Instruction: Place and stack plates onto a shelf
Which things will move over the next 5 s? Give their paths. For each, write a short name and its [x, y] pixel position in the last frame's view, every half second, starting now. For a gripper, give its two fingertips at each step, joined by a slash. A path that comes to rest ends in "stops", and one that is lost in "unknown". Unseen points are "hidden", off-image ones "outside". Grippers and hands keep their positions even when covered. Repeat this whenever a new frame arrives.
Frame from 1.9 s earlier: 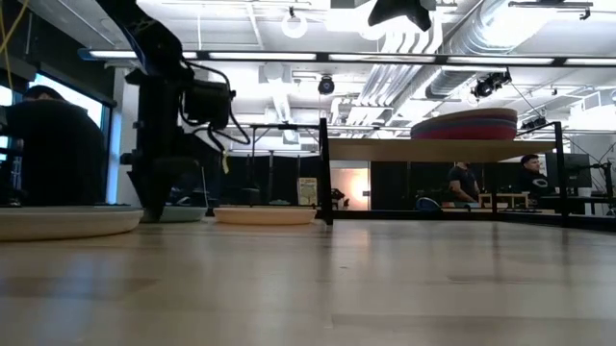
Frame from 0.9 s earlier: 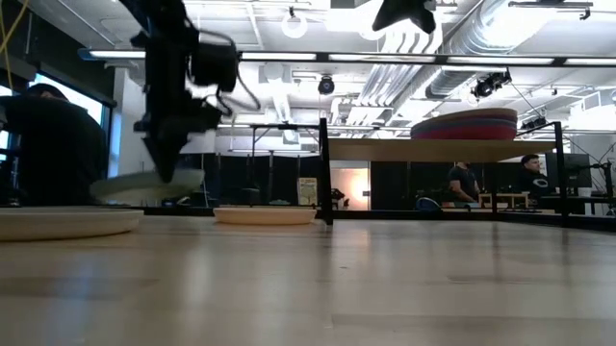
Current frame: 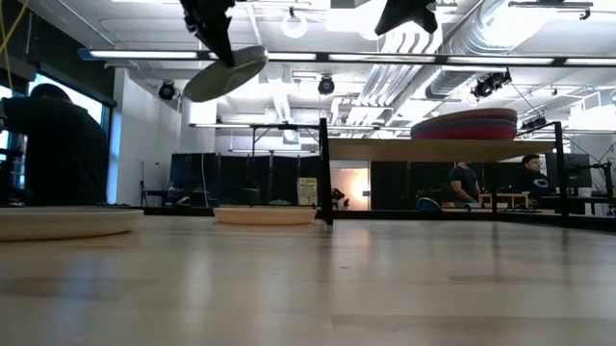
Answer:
pale green plate: [226, 74] [226, 70] [229, 69] [232, 68] [236, 65] [250, 49] [259, 34] [260, 27] [261, 23] stops
robot's left gripper: [232, 67]/[232, 67] [233, 63]/[233, 63] [233, 62]/[233, 62] [236, 64]/[236, 64] [237, 61]/[237, 61] [241, 46]/[241, 46] [241, 31]/[241, 31] [238, 22]/[238, 22] [237, 18]/[237, 18] stops
robot's right gripper: [376, 34]/[376, 34] [373, 32]/[373, 32] [369, 39]/[369, 39] [380, 57]/[380, 57] [380, 52]/[380, 52] [375, 48]/[375, 48] [374, 50]/[374, 50] [374, 38]/[374, 39] [376, 32]/[376, 32] [371, 36]/[371, 37] [363, 16]/[374, 42]

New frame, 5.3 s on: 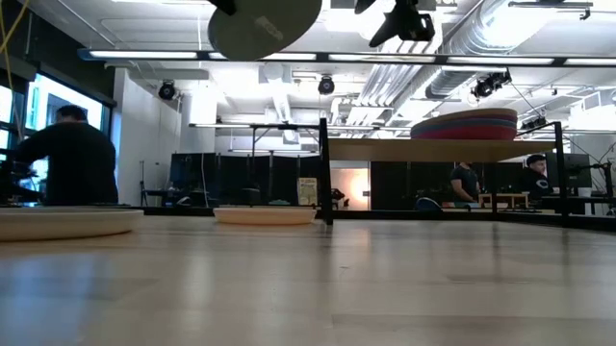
pale green plate: [265, 19] [257, 26] [245, 62] [251, 63] [256, 62] [258, 61] [264, 54] [310, 52] [338, 62] [375, 92] [370, 115]
robot's left gripper: [236, 14]/[236, 14] [218, 33]/[218, 33] [195, 65]/[195, 66] [199, 68]/[199, 68] [202, 70]/[202, 70] [207, 68]/[205, 69] [204, 68]/[193, 71] [212, 32]/[204, 36] [217, 29]/[213, 32] [217, 41]/[217, 43] [215, 49]/[217, 51]
robot's right gripper: [359, 17]/[372, 44] [345, 24]/[361, 50] [330, 32]/[349, 55] [302, 52]/[322, 74] [301, 67]/[313, 79] [306, 71]/[307, 72] [311, 71]/[311, 71] [352, 55]/[352, 55] [376, 62]/[376, 62] [409, 87]/[409, 87] [402, 107]/[402, 107]

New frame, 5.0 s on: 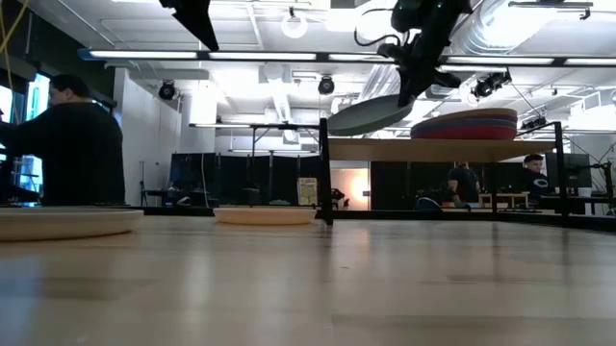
pale green plate: [370, 115] [368, 124] [368, 126] [366, 132] stops
robot's right gripper: [402, 107]/[402, 107] [399, 118]/[399, 118] [400, 122]/[400, 122] [399, 121]/[404, 123] [387, 115]/[394, 118] [389, 132]/[396, 134] [400, 137]/[407, 138] [399, 135]/[406, 136] [391, 133]/[398, 135] [397, 136]/[404, 137] [406, 137]/[413, 137]

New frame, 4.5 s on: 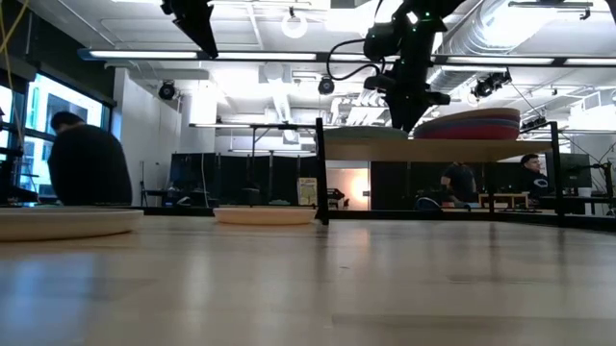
robot's left gripper: [214, 55]/[217, 57] [214, 55]/[217, 57] [214, 55]/[217, 57] [214, 55]/[217, 57] [214, 55]/[216, 57] [210, 61]/[211, 61] [189, 66]/[189, 64] [182, 56]/[180, 52] [179, 48]/[179, 41] [185, 46]/[187, 38] [190, 56]/[191, 50]
robot's right gripper: [397, 136]/[404, 137] [406, 137]/[413, 137] [393, 137]/[400, 138] [402, 140]/[409, 140] [399, 111]/[405, 113] [440, 59]/[443, 65] [531, 80]/[530, 89] outside outside outside outside

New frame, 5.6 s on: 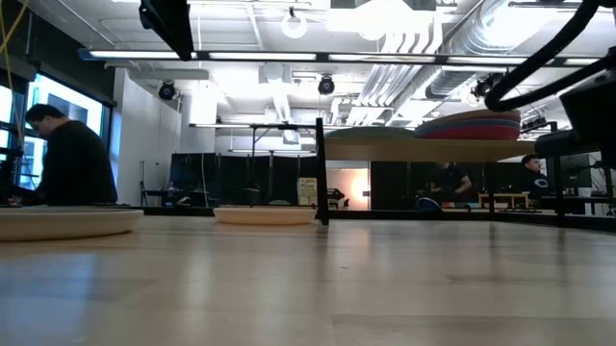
orange plate: hidden hidden hidden [570, 144] [449, 84] [366, 73] [370, 51] [368, 85] [369, 112] [370, 121] [372, 125]
robot's left gripper: [190, 61]/[191, 55] [190, 61]/[191, 55] [190, 61]/[191, 55] [190, 61]/[192, 55] [194, 65]/[196, 60] [204, 79]/[206, 77] [213, 86]/[215, 85] stops
robot's right gripper: outside outside outside [561, 123]/[561, 123] [468, 93]/[468, 93] [412, 86]/[412, 86] [410, 59]/[410, 59] [410, 86]/[410, 86] [410, 116]/[410, 116] [409, 122]/[409, 122] [407, 121]/[412, 123]

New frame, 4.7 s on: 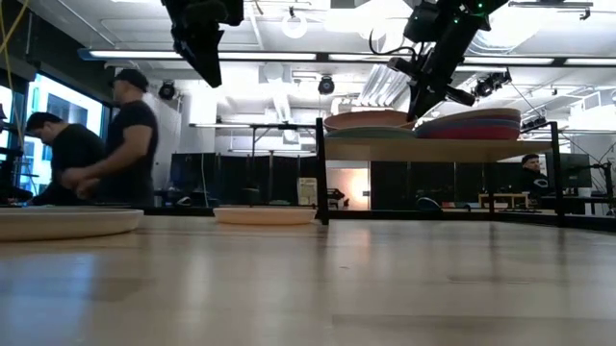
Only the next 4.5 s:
orange plate: [265, 215] [265, 215] [265, 215] [265, 215] [265, 215] [265, 215] [265, 215] [265, 215] [260, 215] [242, 211]
robot's left gripper: [216, 87]/[219, 86] [216, 87]/[219, 86] [217, 87]/[219, 86] [217, 106]/[214, 106] [227, 155]/[220, 159] [231, 196]/[224, 201] [235, 210]/[227, 215] [235, 217]/[228, 222] [232, 220]/[231, 221] [221, 208]/[221, 208]
robot's right gripper: [409, 122]/[409, 122] [406, 121]/[412, 124] [402, 90]/[407, 93] [401, 72]/[406, 75] [399, 66]/[404, 70] stops

